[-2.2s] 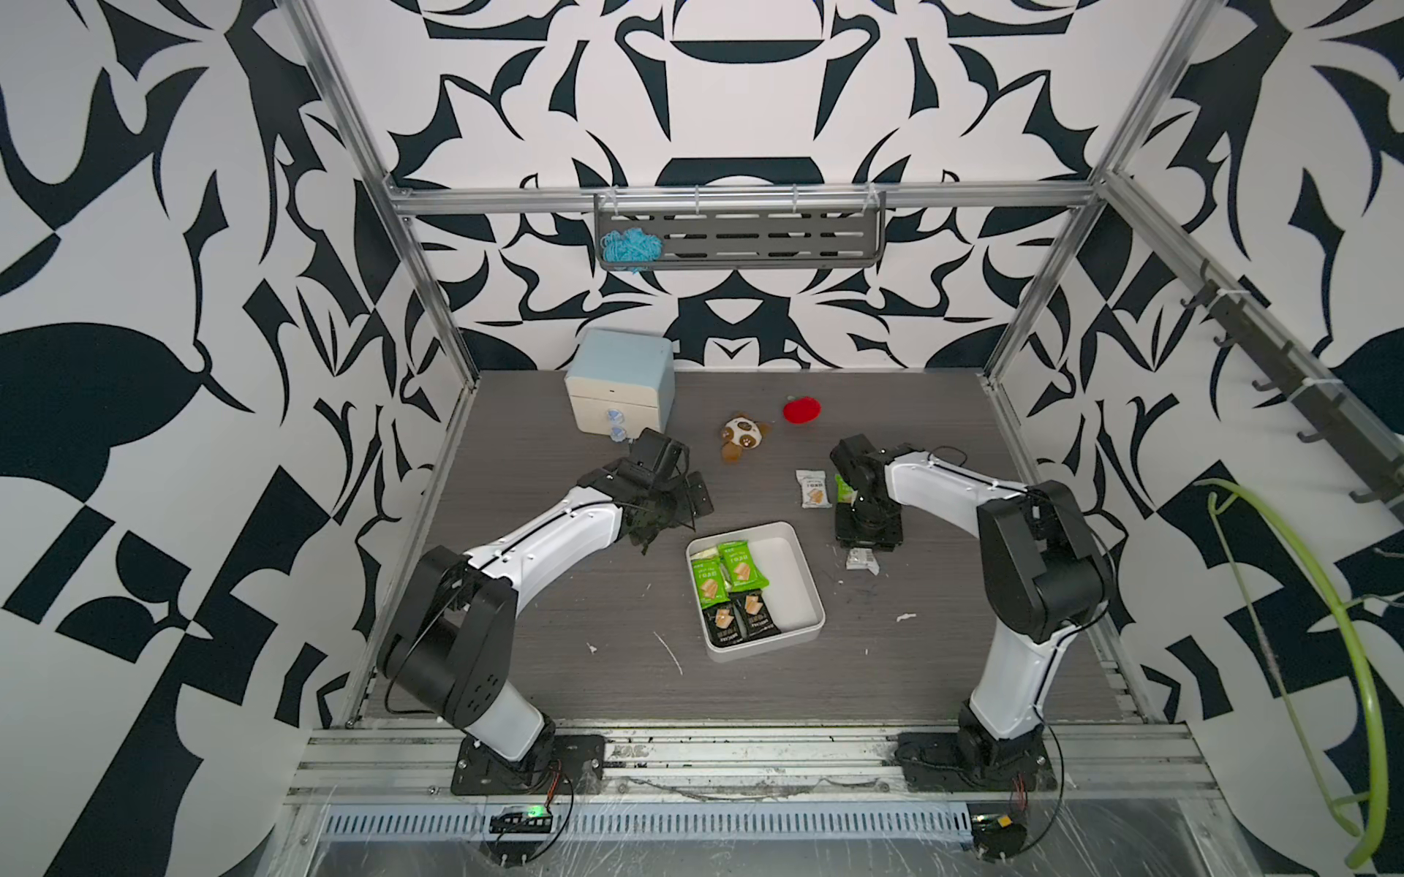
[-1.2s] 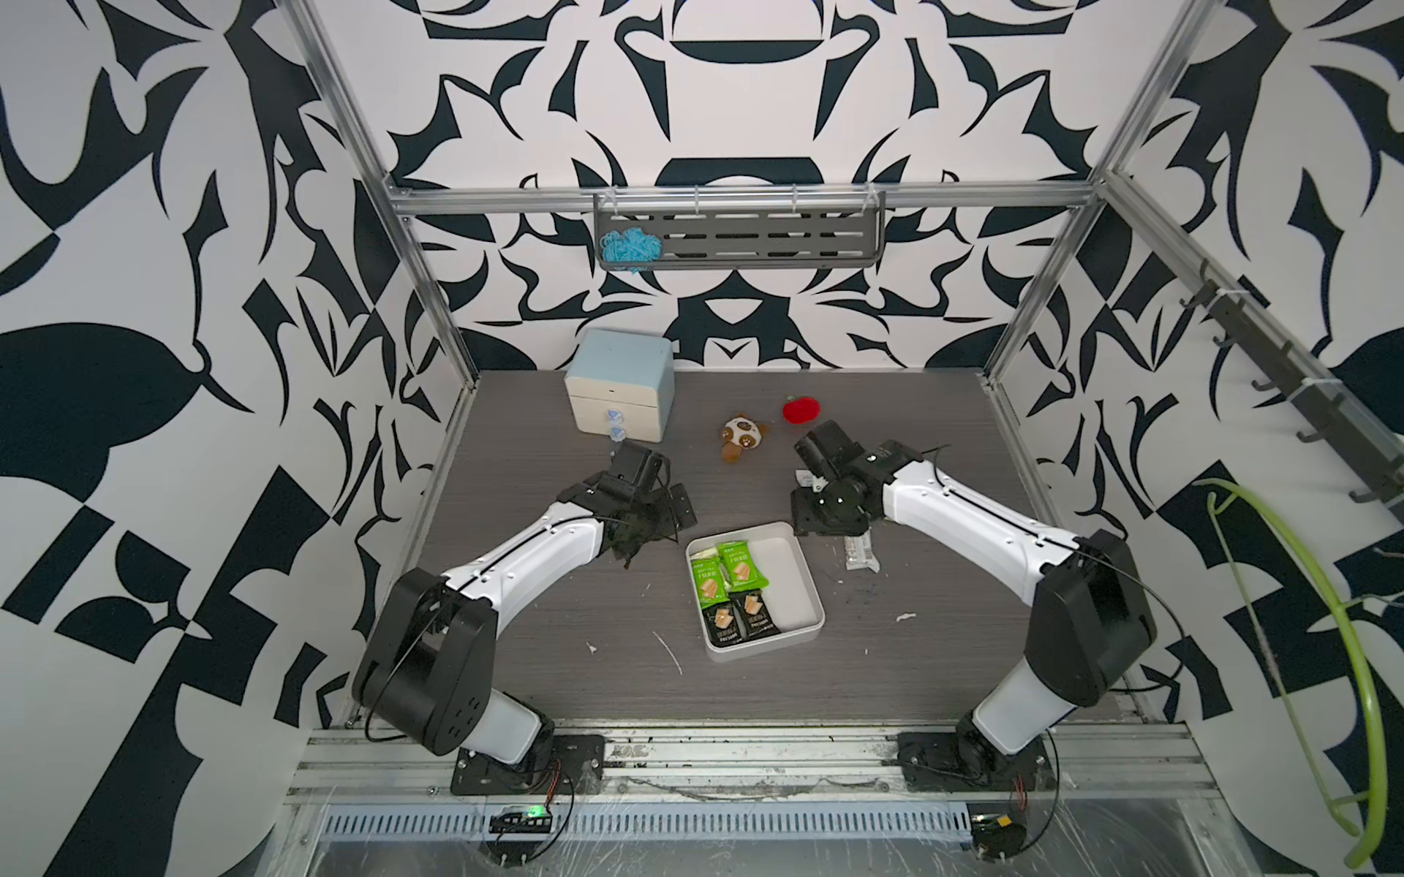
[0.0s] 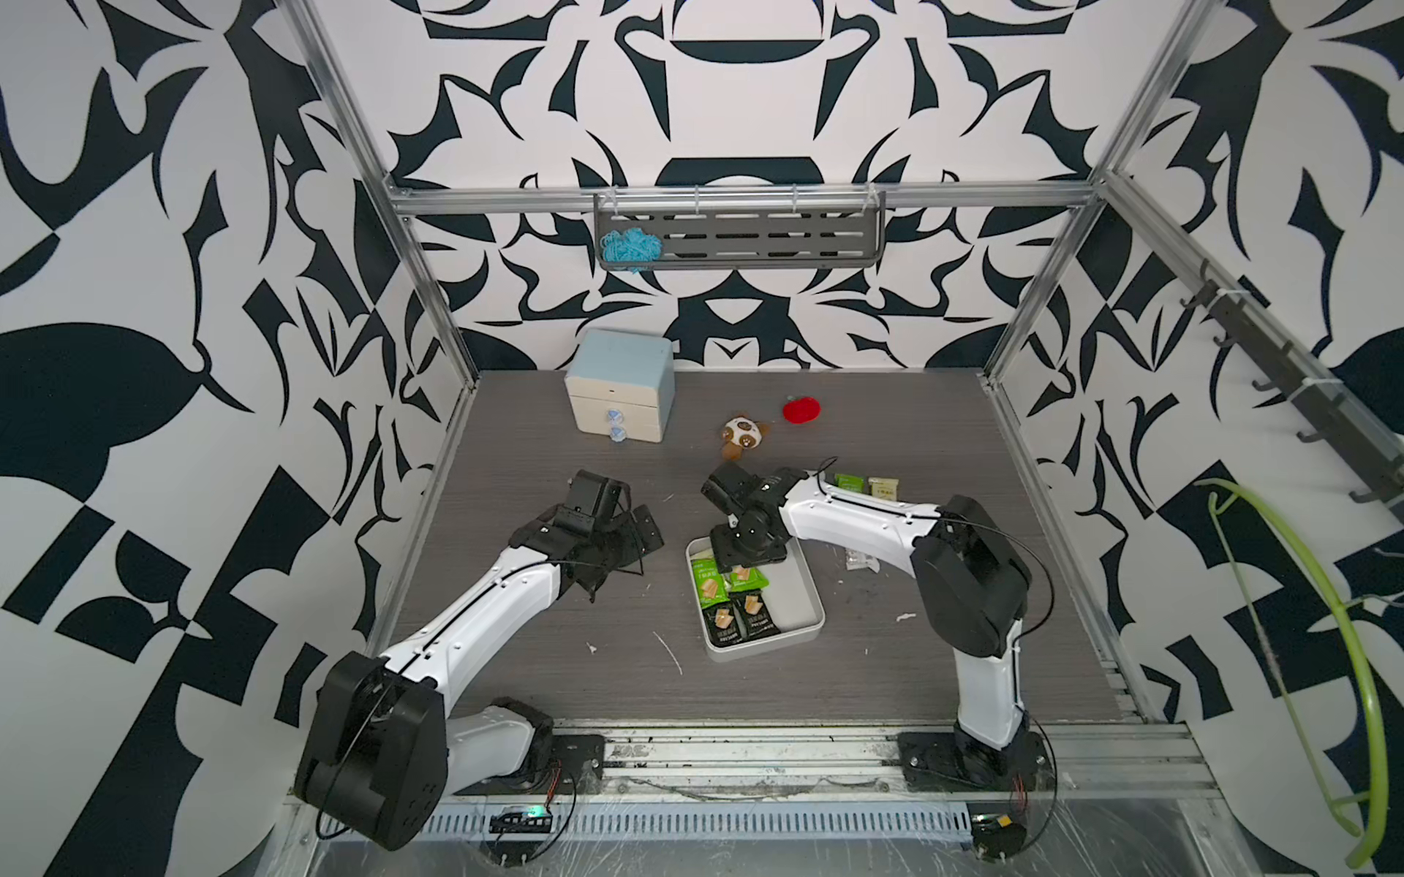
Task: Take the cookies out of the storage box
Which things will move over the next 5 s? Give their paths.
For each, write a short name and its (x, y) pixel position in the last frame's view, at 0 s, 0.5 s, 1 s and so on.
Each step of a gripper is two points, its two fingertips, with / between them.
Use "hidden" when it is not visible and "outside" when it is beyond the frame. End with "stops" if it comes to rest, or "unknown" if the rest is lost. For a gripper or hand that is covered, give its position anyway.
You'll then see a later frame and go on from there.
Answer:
green cookie packet: (741, 566) (741, 566) (742, 566) (750, 564) (806, 553) (892, 543) stops
robot's left gripper: (610, 560)/(658, 533) (603, 558)/(651, 529) (603, 558)/(650, 529) (609, 560)/(655, 531) (640, 539)/(687, 514) (663, 516)/(711, 493) (669, 513)/(716, 491) (670, 510)/(717, 488) (668, 515)/(715, 494) (652, 539)/(700, 516) (635, 544)/(683, 520)
robot's right gripper: (718, 561)/(752, 555) (723, 567)/(753, 561) (727, 566)/(750, 561) (727, 546)/(749, 543) (791, 531)/(813, 533) (879, 529)/(902, 535) (891, 540)/(913, 546) (885, 539)/(915, 548) (883, 521)/(915, 529) (788, 536)/(820, 535) (731, 552)/(762, 546)

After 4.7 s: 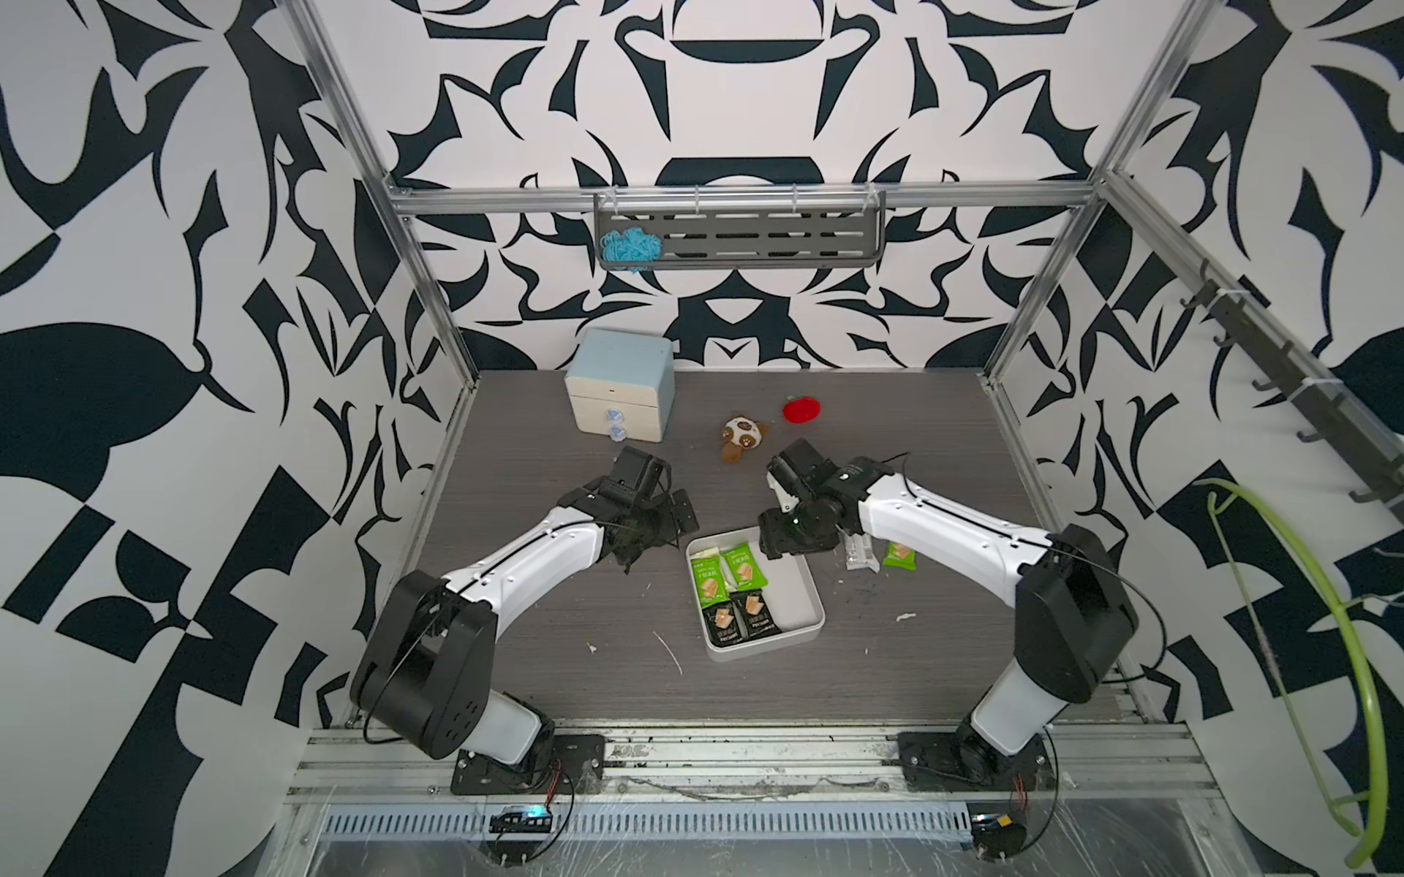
green cookie packet: (741, 566) (741, 566) (741, 566) (745, 567) (748, 568) (754, 564) (760, 558) (807, 534) (827, 541) stops
robot's left gripper: (646, 542)/(694, 519) (627, 550)/(675, 526) (619, 559)/(668, 534) (616, 560)/(665, 535) (615, 560)/(664, 534) (616, 560)/(665, 535) (622, 558)/(671, 532) (641, 528)/(688, 503) (655, 511)/(701, 488) stops
robot's right gripper: (760, 545)/(791, 541) (724, 554)/(755, 546) (726, 561)/(758, 551) (727, 569)/(757, 558) (731, 567)/(754, 559) (735, 562)/(756, 555) (736, 552)/(757, 546) (785, 516)/(807, 514) (813, 523)/(835, 523) (808, 545)/(831, 544) (813, 536)/(837, 536)

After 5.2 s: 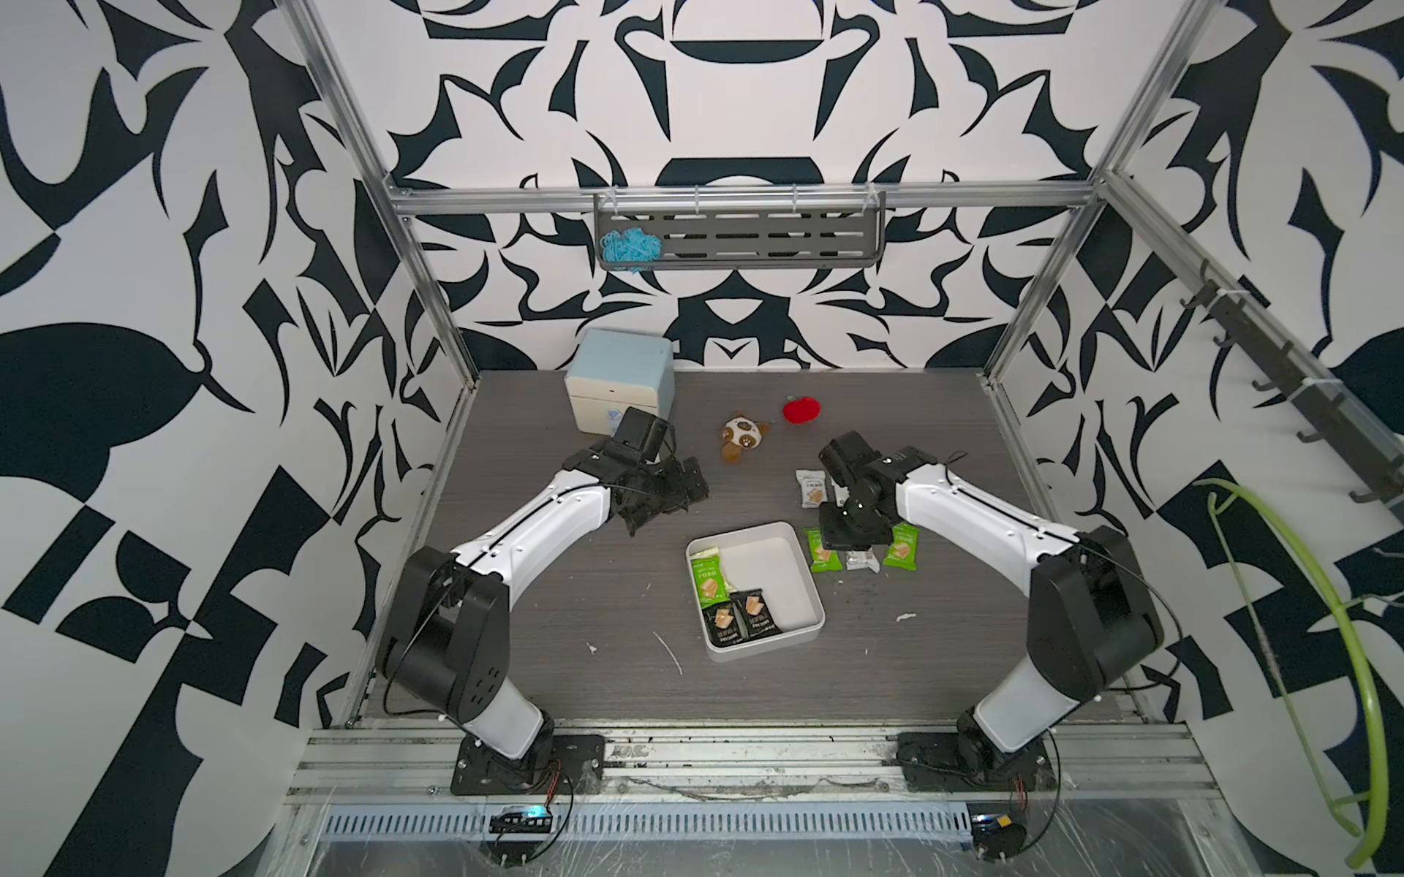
robot's left gripper: (660, 511)/(708, 490) (684, 542)/(739, 524) (691, 568)/(748, 547) (713, 602)/(776, 588) (712, 620)/(754, 610) (711, 617)/(754, 607) (714, 617)/(753, 609) (719, 618)/(748, 613) (728, 605)/(754, 601) (732, 571)/(757, 566) (733, 583)/(757, 580)
robot's right gripper: (837, 542)/(837, 542) (840, 598)/(840, 598) (813, 598)/(814, 598) (801, 599)/(801, 599) (852, 598)/(853, 598) (866, 598)/(867, 598) stops

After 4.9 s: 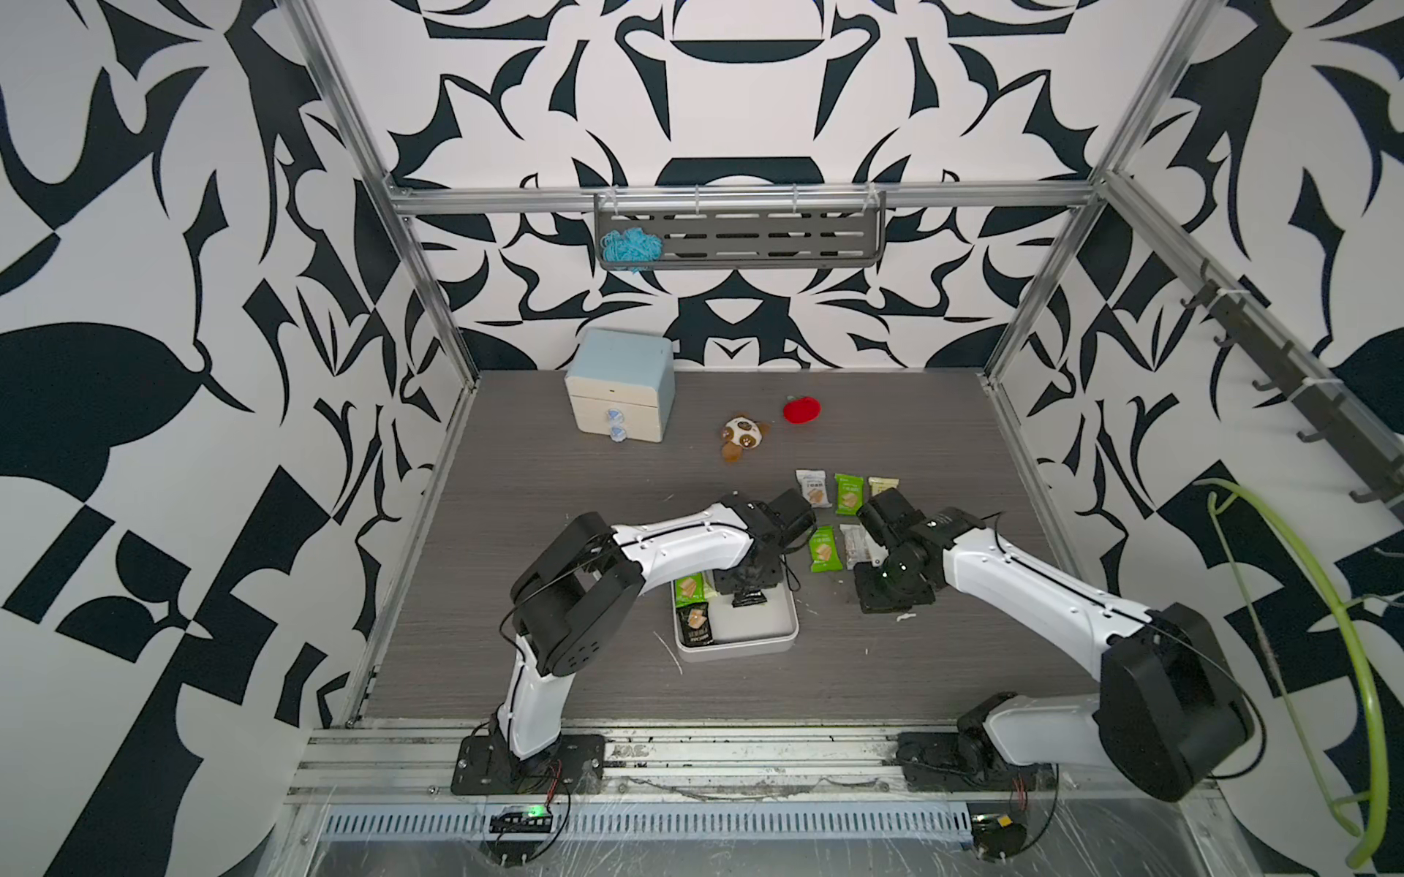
black cookie packet: (748, 592) (753, 589) (754, 586) (727, 566) (657, 529) (629, 520) stops
robot's left gripper: (733, 581)/(757, 577) (735, 578)/(767, 575) (740, 577)/(764, 575) (738, 556)/(765, 552) (647, 517)/(672, 509) (610, 515)/(633, 507) (611, 518)/(634, 510) (606, 518)/(642, 506) (662, 516)/(703, 504) (724, 555)/(766, 550) (736, 573)/(777, 572)
robot's right gripper: (870, 602)/(870, 601) (870, 601)/(871, 601) (870, 600)/(870, 600) (865, 593)/(866, 593) (847, 571)/(847, 571) (833, 536)/(834, 536) (842, 535)/(843, 535) (843, 531)/(847, 531) (843, 541)/(854, 542) (862, 554)/(875, 555) (871, 552)/(884, 554)

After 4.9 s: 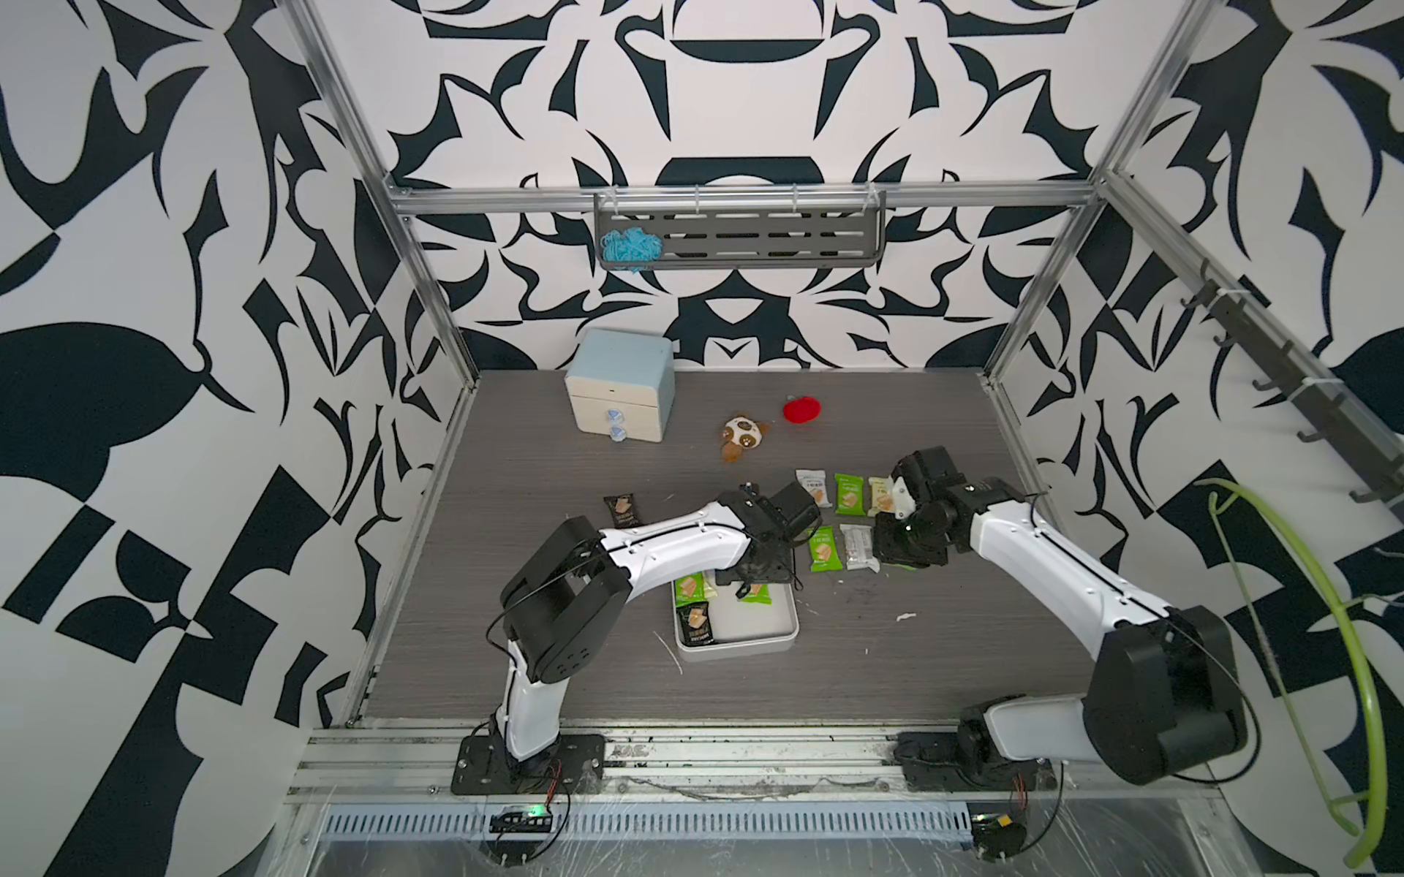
green cookie packet: (752, 579) (752, 579) (752, 579) (754, 580) (751, 573) (699, 566) (638, 580) (631, 576) stops
robot's left gripper: (734, 571)/(775, 570) (738, 577)/(777, 579) (740, 579)/(773, 581) (743, 578)/(769, 580) (743, 563)/(771, 564) (677, 552)/(706, 548) (606, 573)/(634, 565) (613, 572)/(641, 566) (616, 566)/(652, 559) (642, 538)/(683, 529) (686, 564)/(729, 561)
robot's right gripper: (872, 551)/(885, 553) (871, 554)/(883, 556) (872, 554)/(885, 556) (872, 554)/(885, 556) (866, 552)/(878, 555) (838, 540)/(849, 543) (830, 532)/(842, 535) (836, 533)/(847, 536) (843, 534)/(855, 537) (848, 548)/(861, 550) (851, 553)/(863, 556)

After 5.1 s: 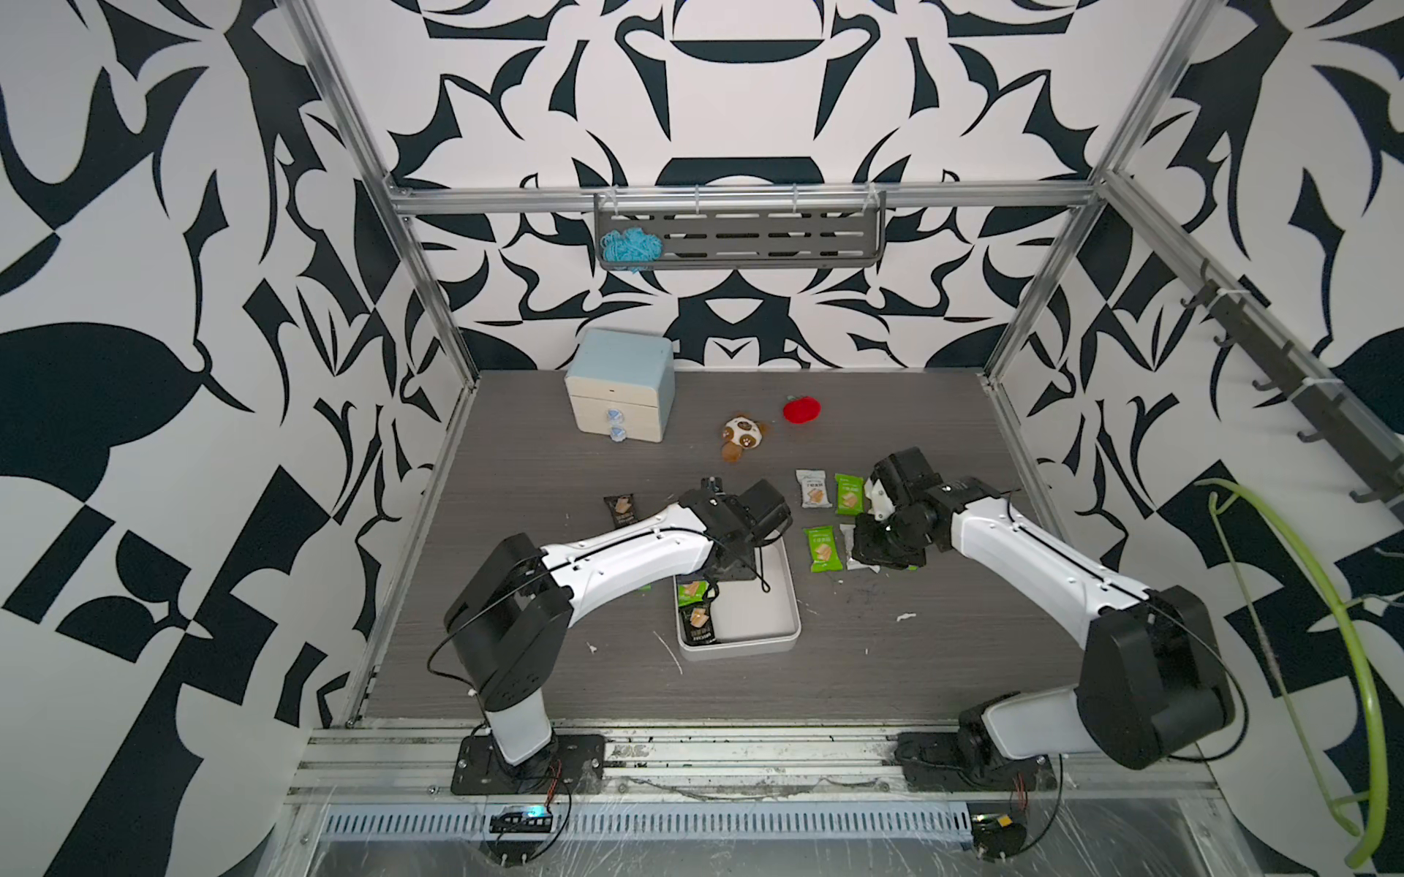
green cookie packet: (691, 577) (691, 577) (693, 579) (702, 579) (702, 579) (703, 579) (708, 579) (709, 567) (664, 549) (581, 550) (581, 542)
robot's left gripper: (692, 565)/(735, 563) (694, 573)/(735, 572) (693, 578)/(734, 577) (708, 567)/(749, 565) (684, 567)/(726, 563) (687, 575)/(722, 572) (694, 573)/(720, 571) (704, 554)/(732, 550) (636, 533)/(664, 525) (562, 543)/(589, 530) (571, 528)/(596, 517)
robot's right gripper: (851, 553)/(863, 556) (854, 553)/(866, 555) (857, 550)/(869, 552) (856, 549)/(869, 551) (856, 549)/(869, 550) (858, 549)/(870, 550) (859, 551)/(871, 552) (859, 551)/(871, 552) (851, 543)/(863, 545) (835, 520)/(847, 523) (838, 518)/(849, 521)

